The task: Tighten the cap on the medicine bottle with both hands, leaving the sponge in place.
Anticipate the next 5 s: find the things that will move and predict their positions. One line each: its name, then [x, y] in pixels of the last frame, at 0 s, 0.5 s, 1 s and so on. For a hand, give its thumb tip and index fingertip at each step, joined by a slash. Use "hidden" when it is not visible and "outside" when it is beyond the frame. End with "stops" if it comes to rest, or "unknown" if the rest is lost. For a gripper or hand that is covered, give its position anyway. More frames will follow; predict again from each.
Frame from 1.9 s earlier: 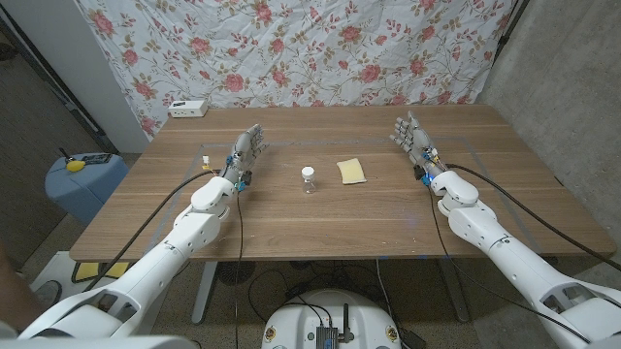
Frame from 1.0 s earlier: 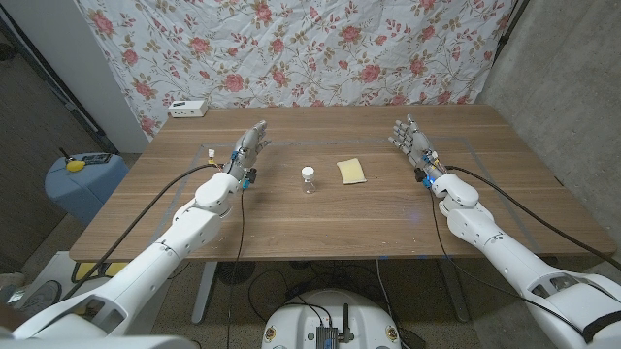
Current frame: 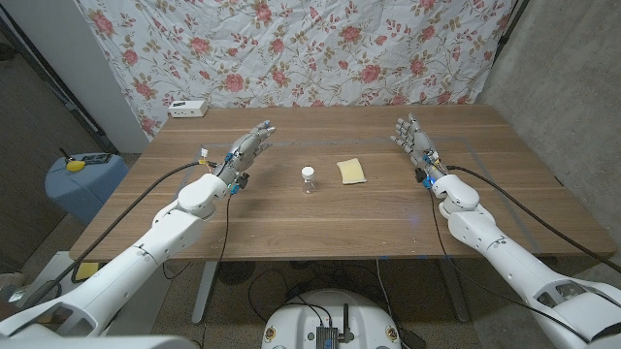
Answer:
left hand: [275, 129]/[269, 121] [278, 135]/[273, 123] [287, 146]/[277, 126] [294, 157]/[284, 131] [297, 167]/[288, 138] [299, 174]/[289, 142] [297, 178]/[287, 144] [301, 181]/[289, 148] [304, 184]/[292, 151] [307, 187]/[295, 155] [309, 188]/[297, 156]

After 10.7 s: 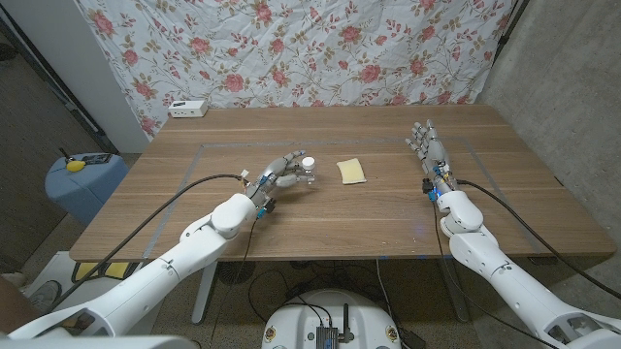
clear medicine bottle with white cap: [309, 172] [311, 168] [314, 165] [321, 164] [326, 162] [330, 161] [335, 159] [339, 156] [343, 153] [346, 152] [349, 152]
left hand: [314, 178]/[305, 151] [317, 175]/[307, 148] [319, 174]/[310, 146] [326, 172]/[317, 144] [332, 169]/[323, 142] [336, 168]/[327, 141] [341, 166]/[332, 139] [345, 163]/[336, 137] [349, 160]/[341, 135] [352, 159]/[343, 134] [355, 159]/[346, 134]
right hand: [429, 120]/[417, 123] [428, 119]/[416, 121] [427, 117]/[414, 120] [424, 112]/[410, 117] [419, 110]/[407, 114] [412, 109]/[402, 113] [404, 109]/[396, 112] [394, 109]/[392, 110] [386, 111]/[388, 110] [376, 118]/[380, 111] [372, 120]/[377, 109]

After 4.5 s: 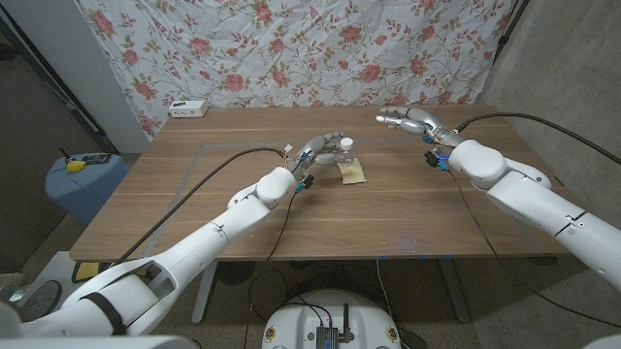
left hand: [352, 159]/[343, 134] [355, 159]/[346, 134] [356, 159]/[348, 134] [357, 159]/[349, 133] [359, 158]/[351, 132] [360, 157]/[353, 131] stops
right hand: [376, 118]/[380, 111] [372, 120]/[377, 109] [367, 122]/[374, 108] [363, 125]/[370, 108] [361, 127]/[368, 111] [359, 130]/[366, 114] [357, 133]/[365, 118] [355, 138]/[364, 121] [355, 141]/[364, 126] [354, 144]/[364, 129] [354, 145]/[364, 132]

